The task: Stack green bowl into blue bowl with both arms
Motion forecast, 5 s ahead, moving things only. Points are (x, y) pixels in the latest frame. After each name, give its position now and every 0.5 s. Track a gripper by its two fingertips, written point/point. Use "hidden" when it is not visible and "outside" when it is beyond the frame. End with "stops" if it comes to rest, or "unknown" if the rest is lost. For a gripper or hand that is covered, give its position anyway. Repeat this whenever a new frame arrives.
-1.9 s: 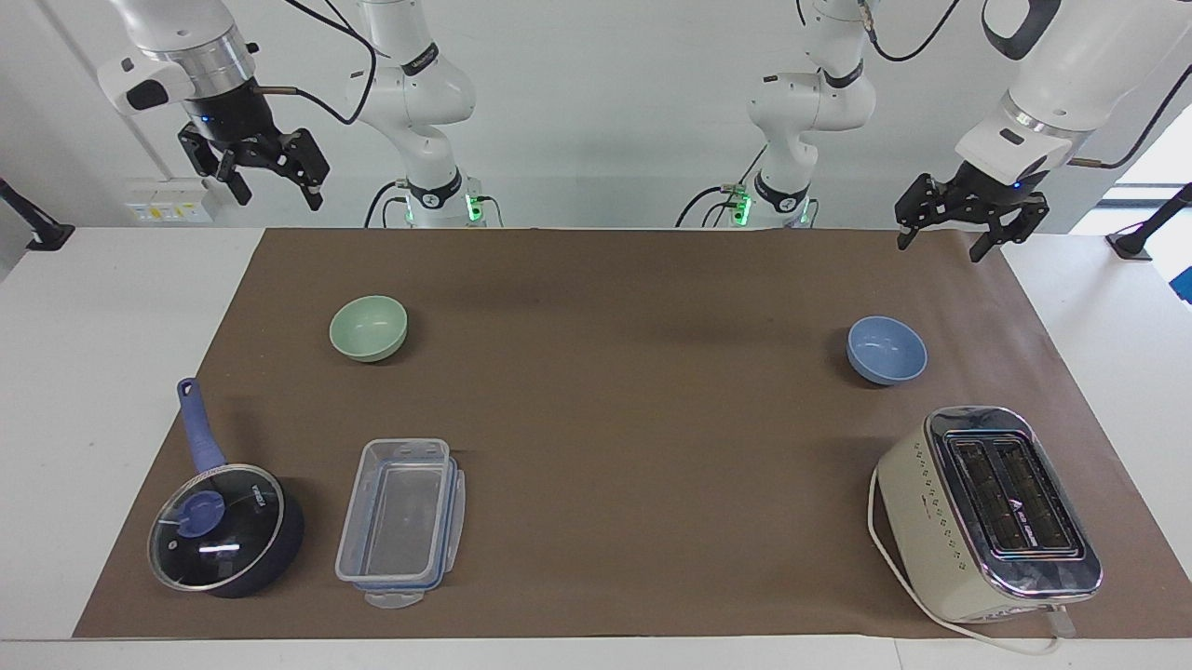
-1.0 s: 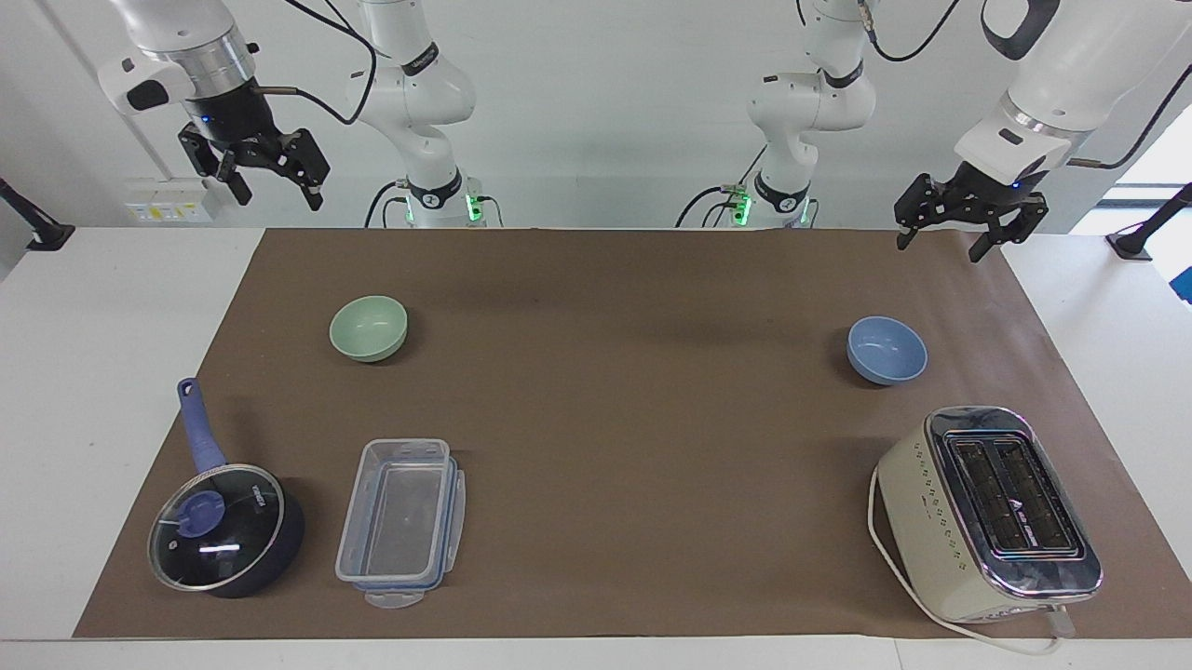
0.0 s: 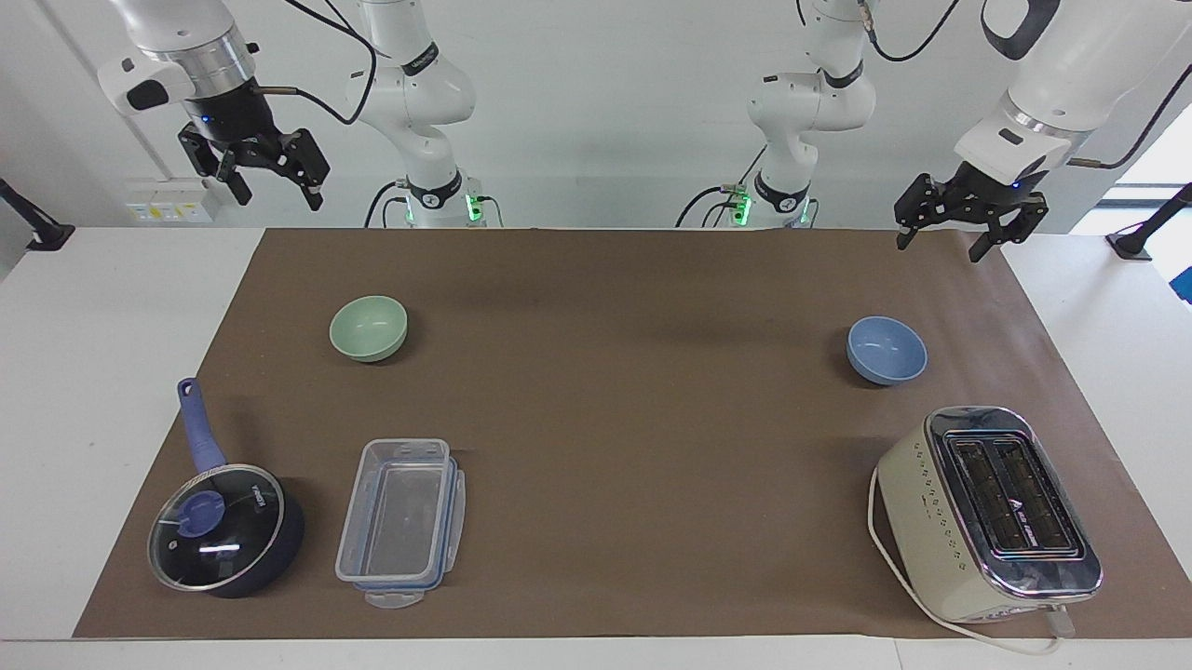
robot's left gripper: (907, 245)/(974, 255) (907, 245)/(974, 255) (907, 244)/(974, 255) (907, 244)/(974, 255) (907, 244)/(974, 255) (907, 244)/(974, 255) (907, 244)/(974, 255) (905, 246)/(972, 256) (885, 255)/(945, 265) (901, 277)/(957, 284) (909, 293)/(963, 301)

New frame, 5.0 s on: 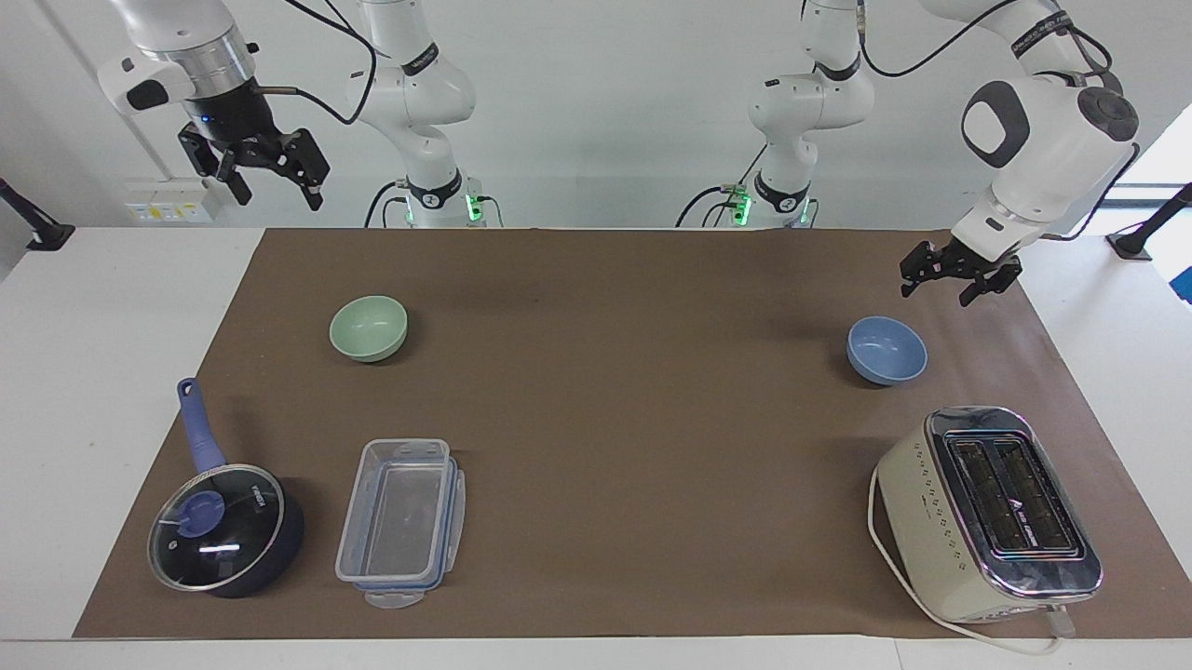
blue bowl: (887, 350) (887, 350) (887, 350) (887, 350) (885, 350) (886, 350) (872, 342) (812, 330) (718, 331) (626, 344) (622, 346)
robot's left gripper: (909, 293)/(963, 301) (910, 310)/(960, 319) (909, 330)/(955, 338) (906, 343)/(948, 350) (907, 356)/(927, 359) (917, 358)/(920, 359) (920, 354)/(923, 355) (853, 339)/(856, 339) (727, 343)/(729, 343) (659, 351)/(661, 352) (649, 349)/(656, 350)
robot's right gripper: (249, 200)/(315, 205) (249, 200)/(315, 205) (249, 200)/(315, 205) (249, 200)/(315, 205) (249, 200)/(315, 205) (249, 200)/(315, 205) (249, 200)/(315, 205) (247, 206)/(314, 210) (266, 251)/(330, 251) (278, 304)/(335, 298) (298, 325)/(348, 317)

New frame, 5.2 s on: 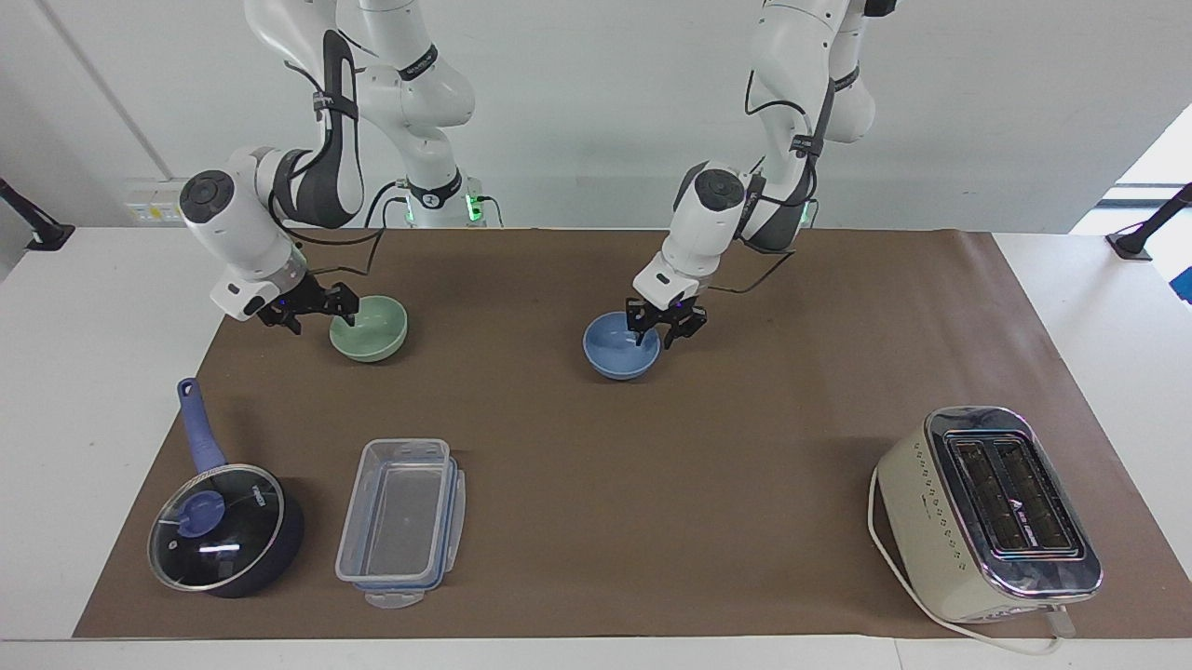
green bowl: (369, 328) (369, 328) (369, 328) (351, 313) (387, 296) (463, 291) (543, 282) (596, 302) (618, 317) (622, 326) (624, 336)
robot's left gripper: (639, 344)/(663, 347) (643, 340)/(691, 345) (742, 306)/(797, 314) (825, 281)/(884, 290) (872, 262)/(934, 273) (868, 257)/(931, 268) (871, 253)/(934, 263) (882, 249)/(945, 258) stops
robot's right gripper: (300, 330)/(350, 323) (317, 334)/(348, 329) (333, 333)/(335, 332) (312, 319)/(314, 319) (342, 301)/(344, 301) (420, 296)/(422, 296) (501, 282)/(503, 282) (554, 307)/(556, 306) (580, 320)/(582, 320) (583, 329)/(585, 329) (585, 339)/(587, 339)

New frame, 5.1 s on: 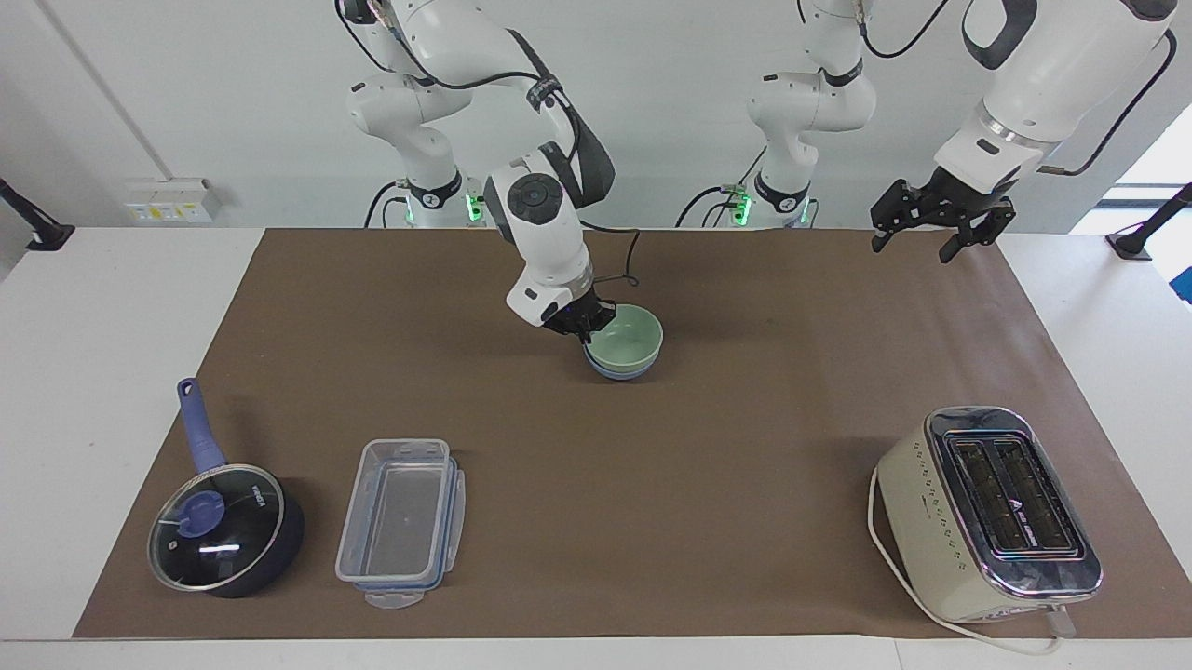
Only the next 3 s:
robot's right gripper: (585, 341)/(587, 341) (576, 344)/(596, 342) (513, 336)/(567, 332) (429, 305)/(490, 307) (357, 250)/(423, 256) (281, 205)/(350, 213) (283, 203)/(348, 211)

